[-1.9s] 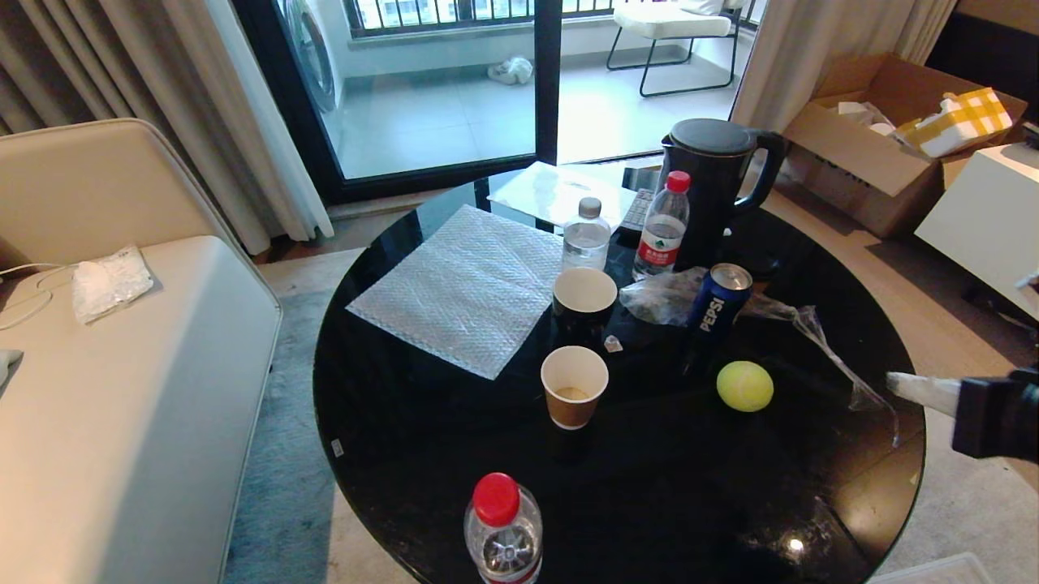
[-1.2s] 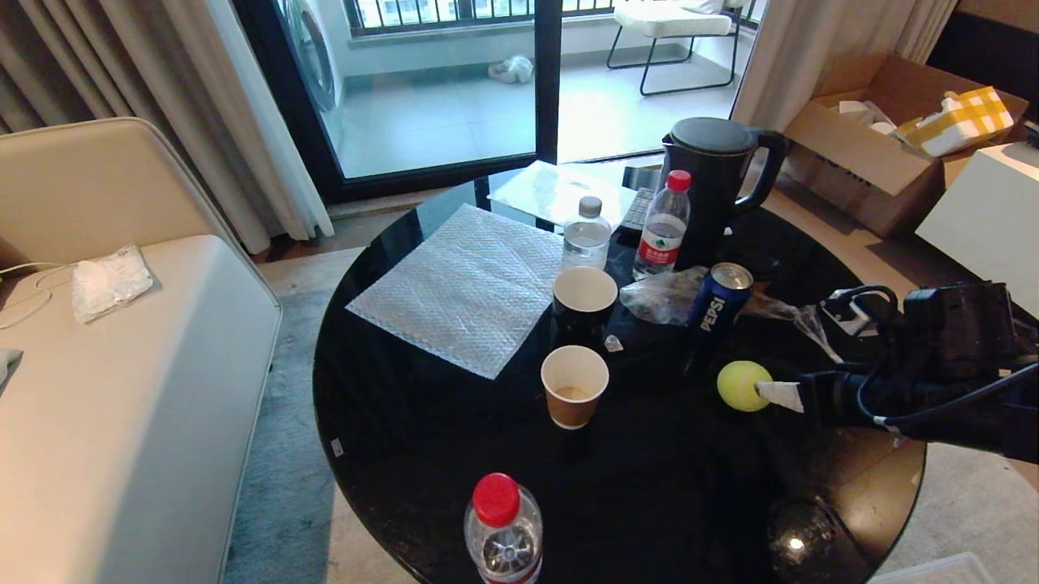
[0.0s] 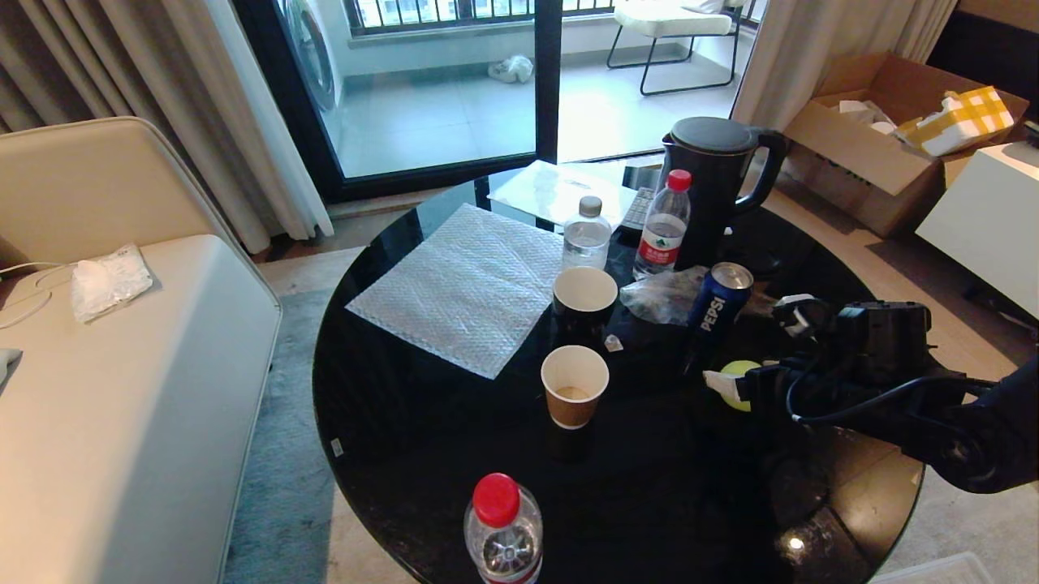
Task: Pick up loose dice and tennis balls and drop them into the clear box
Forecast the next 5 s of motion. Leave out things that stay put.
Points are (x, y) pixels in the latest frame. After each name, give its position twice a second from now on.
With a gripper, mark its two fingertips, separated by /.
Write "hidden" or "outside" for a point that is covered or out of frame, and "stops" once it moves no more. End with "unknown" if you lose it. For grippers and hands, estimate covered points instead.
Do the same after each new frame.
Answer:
yellow tennis ball: (745, 386) (745, 386) (756, 381) (865, 422) (1018, 557) hidden hidden hidden hidden hidden hidden
robot's right gripper: (709, 375)/(767, 361) (712, 381)/(768, 368) (724, 378)/(760, 368) (790, 384)/(833, 372) (972, 546)/(1034, 529) outside outside stops

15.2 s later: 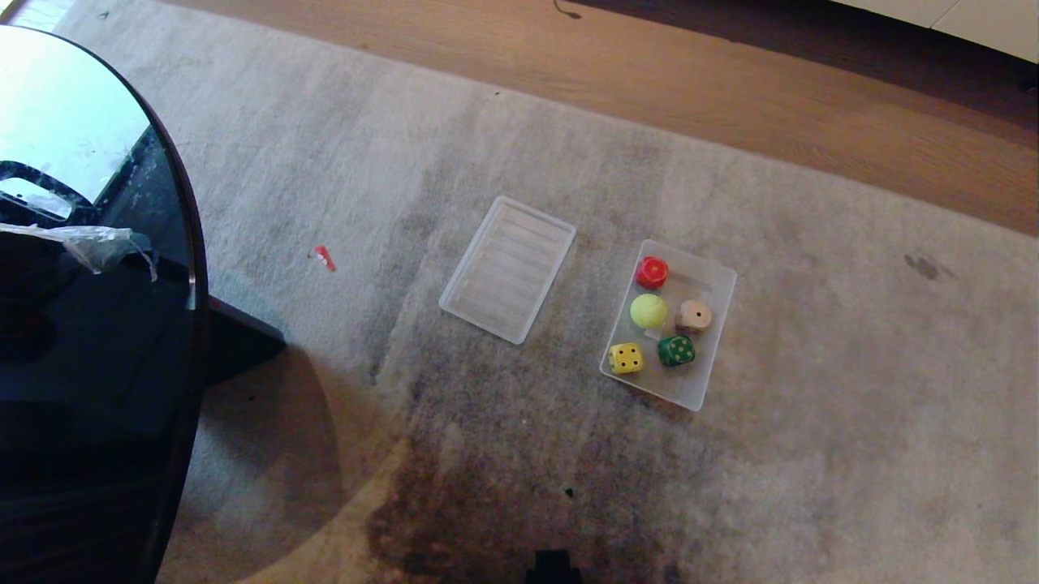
yellow tennis ball: hidden hidden (898, 410) (754, 285) (712, 300) (673, 323) (646, 333) stops
robot's right gripper: outside (1009, 518)/outside (826, 342)/(873, 351) (726, 270)/(760, 276) (686, 287)/(715, 290) (678, 296)/(720, 300) (741, 305)/(773, 309) (883, 376)/(885, 376) (1008, 540)/(1010, 540) outside outside

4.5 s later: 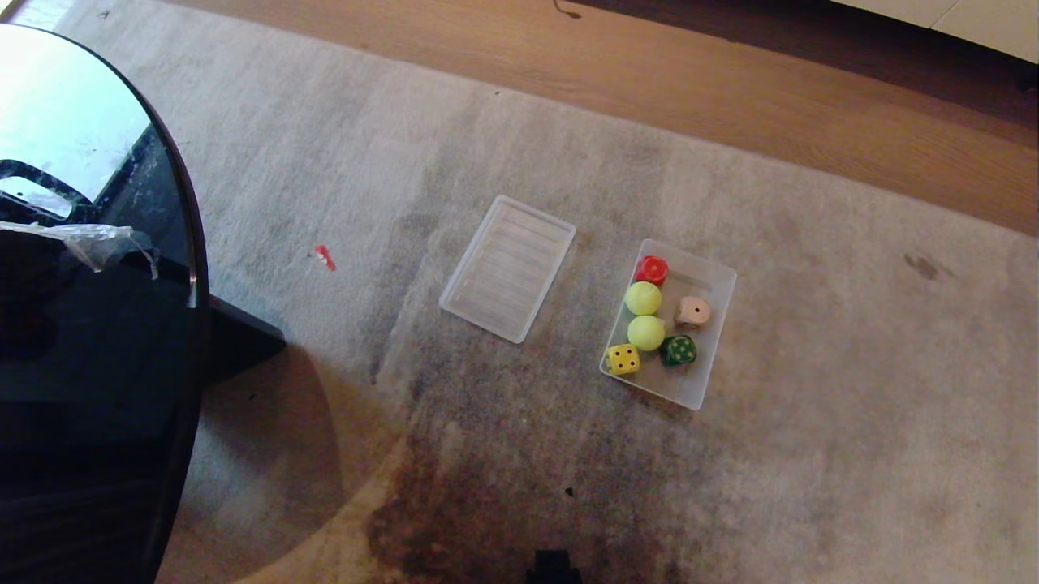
yellow tennis ball: (646, 333) (646, 333) (646, 333) (645, 324) (640, 288) (641, 285) (704, 307) (778, 333) stops

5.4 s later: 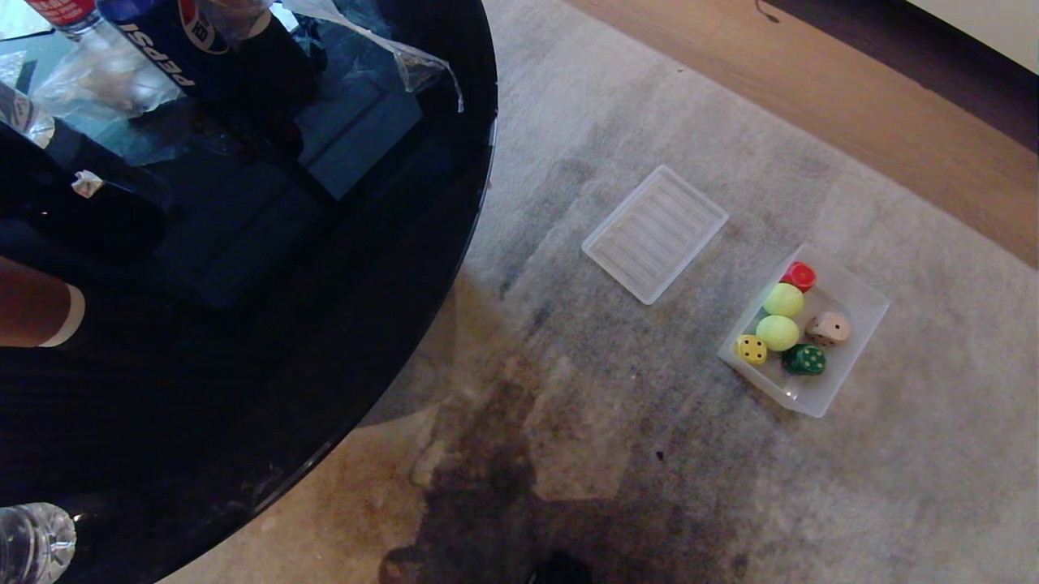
yellow tennis ball: (778, 333) (748, 334) (716, 334) (721, 355) (723, 374) (735, 382) (763, 400) (791, 419) (813, 426) stops

